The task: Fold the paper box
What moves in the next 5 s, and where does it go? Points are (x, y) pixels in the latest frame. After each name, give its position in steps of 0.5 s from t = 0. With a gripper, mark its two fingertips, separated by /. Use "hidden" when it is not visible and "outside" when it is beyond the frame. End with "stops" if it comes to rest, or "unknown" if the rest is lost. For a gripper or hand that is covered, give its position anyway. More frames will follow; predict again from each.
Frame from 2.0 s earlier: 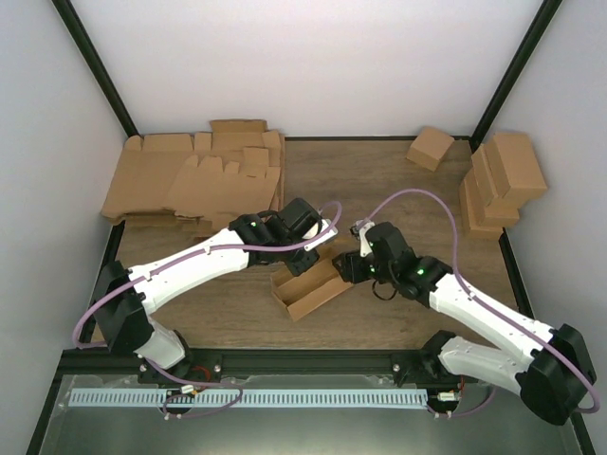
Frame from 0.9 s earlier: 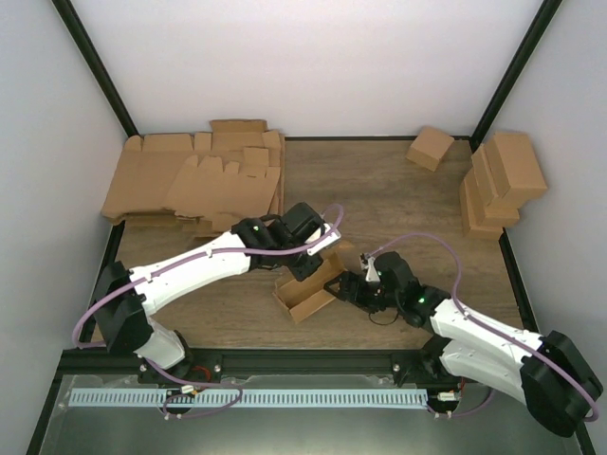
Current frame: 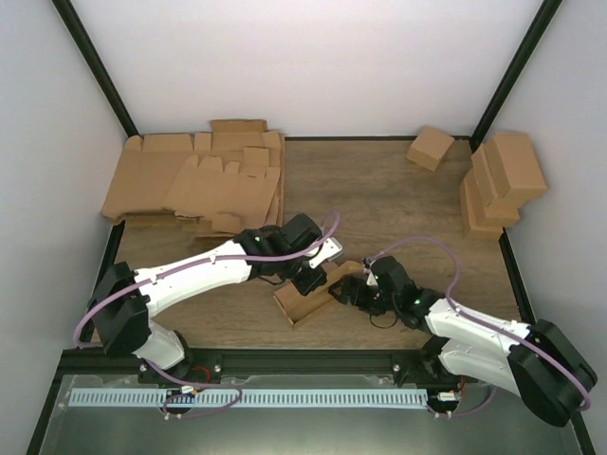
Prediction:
brown cardboard box: (316, 291) (306, 290) (304, 289) (302, 288) (301, 287) (299, 287) (300, 288) (303, 289) stops
robot's left gripper: (324, 281)/(324, 282) (320, 283)/(320, 284) (317, 283)/(319, 285) (310, 288)/(321, 300) (300, 264)/(319, 275) (260, 283)/(275, 283) (268, 287)/(275, 286) (269, 266)/(287, 269) (258, 285)/(279, 283) (261, 294)/(277, 290) (272, 274)/(285, 272)
robot's right gripper: (329, 290)/(351, 299) (348, 284)/(365, 290) (364, 266)/(367, 267) (355, 248)/(360, 248) (330, 250)/(341, 248) (321, 268)/(330, 265) (320, 273)/(327, 272) (331, 271)/(347, 270) (331, 277)/(344, 276) (333, 285)/(341, 285) (333, 292)/(351, 291)

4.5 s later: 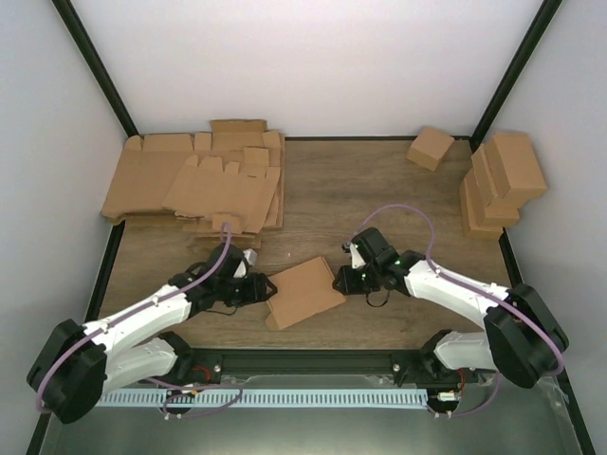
brown cardboard box: (303, 293) (306, 289) (309, 286) (308, 290) (312, 288) (327, 264) (328, 264) (329, 265) (332, 267) (335, 268) (339, 267)
robot's left gripper: (261, 294)/(277, 290) (272, 272)/(285, 270) (275, 256)/(288, 255) (271, 273)/(288, 272) (269, 281)/(285, 281) (278, 278)/(290, 278) (294, 285)/(302, 284) (315, 284)/(323, 284) (317, 282)/(325, 282) stops
robot's right gripper: (333, 286)/(341, 285) (333, 289)/(353, 288) (310, 248)/(328, 240) (310, 262)/(319, 258) (317, 271)/(322, 270) (327, 266)/(330, 267) (329, 263)/(332, 264) (328, 257)/(333, 256) (331, 260)/(341, 258) (329, 264)/(349, 262) (332, 251)/(355, 250)

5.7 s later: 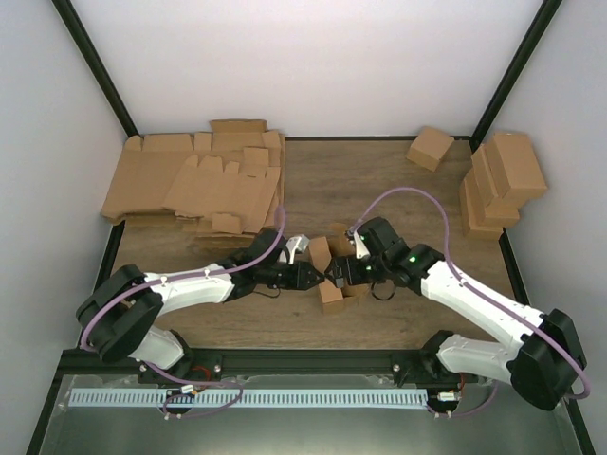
brown cardboard box: (336, 270) (335, 272) (339, 271) (330, 268) (302, 267) (295, 267) (294, 268) stops
robot's left gripper: (317, 279)/(324, 278) (321, 281)/(329, 281) (324, 279)/(331, 278) (297, 254)/(315, 253) (236, 245)/(256, 239) (240, 245)/(260, 240) (237, 233)/(259, 233) (250, 233)/(267, 241) (262, 229)/(274, 237) (271, 238)/(272, 238) (266, 244)/(267, 245)
robot's right gripper: (325, 274)/(354, 269) (318, 292)/(342, 286) (321, 306)/(350, 300) (319, 306)/(337, 297) (302, 298)/(321, 278) (301, 297)/(322, 277) (305, 294)/(317, 279) (307, 295)/(319, 280) (307, 295)/(319, 279) (306, 295)/(320, 277) (301, 291)/(318, 274)

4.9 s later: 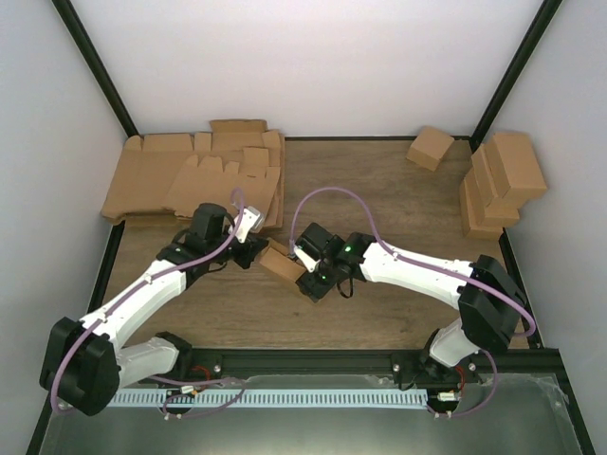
robot's left gripper: (267, 242)/(268, 242) (268, 249)/(268, 250) (265, 252)/(266, 252) (265, 253)/(266, 253) (266, 253)/(268, 254) (267, 253)/(269, 253) (267, 254)/(269, 254) (261, 255)/(263, 255) (264, 257)/(265, 257) (265, 261)/(266, 261) (267, 263)/(271, 264)
robot's right gripper: (302, 291)/(318, 274) (299, 286)/(315, 271) (297, 285)/(315, 268) (295, 281)/(318, 265) (295, 278)/(319, 264) (296, 278)/(320, 264) (296, 278)/(320, 263) (295, 277)/(319, 262) (297, 277)/(322, 261) (311, 278)/(340, 260) (326, 275)/(354, 266)

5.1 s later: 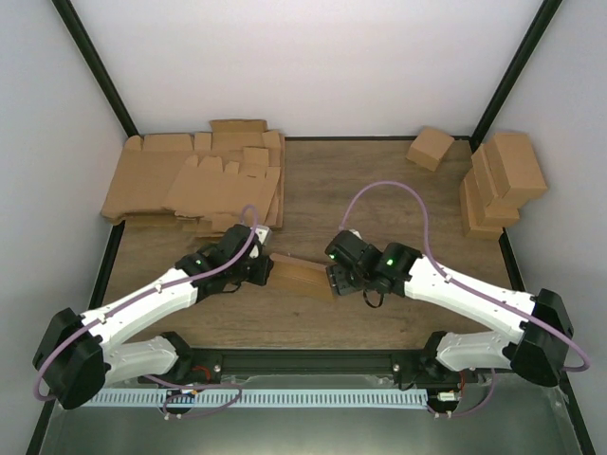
brown cardboard box: (301, 277) (304, 276) (304, 276) (306, 278) (310, 281) (310, 284) stops
robot's left gripper: (266, 262)/(273, 264) (265, 263)/(276, 266) (266, 264)/(276, 266) (268, 264)/(277, 267) (273, 263)/(282, 266) stops
robot's right gripper: (332, 279)/(358, 271) (340, 279)/(357, 276) (340, 277)/(344, 277) (335, 274)/(336, 274) (335, 281)/(336, 282) (336, 290)/(337, 291) (335, 292)/(336, 293) (335, 294)/(335, 294) (338, 297)/(338, 297) stops

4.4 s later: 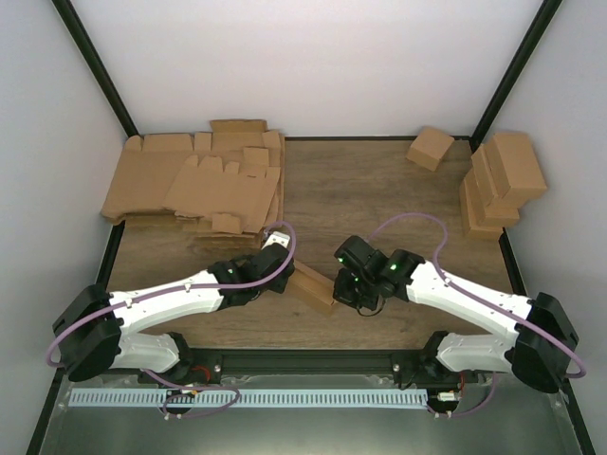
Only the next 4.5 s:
brown cardboard box: (310, 285) (311, 286) (312, 286) (312, 286) (312, 286) (311, 288) (307, 288) (297, 284) (299, 279) (303, 266)
robot's left gripper: (275, 263)/(284, 266) (276, 261)/(285, 265) (277, 262)/(286, 265) (277, 263)/(286, 266) (277, 263)/(286, 266) (277, 262)/(285, 265) (270, 262)/(285, 267) (255, 262)/(282, 271) (261, 270)/(284, 275) (268, 261)/(293, 262)
robot's right gripper: (338, 298)/(338, 299) (337, 299)/(338, 300) (336, 300)/(342, 303) (337, 298)/(339, 299) (336, 297)/(337, 298) (333, 300)/(334, 300) (326, 302)/(343, 308) (315, 296)/(346, 300) (309, 287)/(338, 288) (314, 271)/(341, 270)

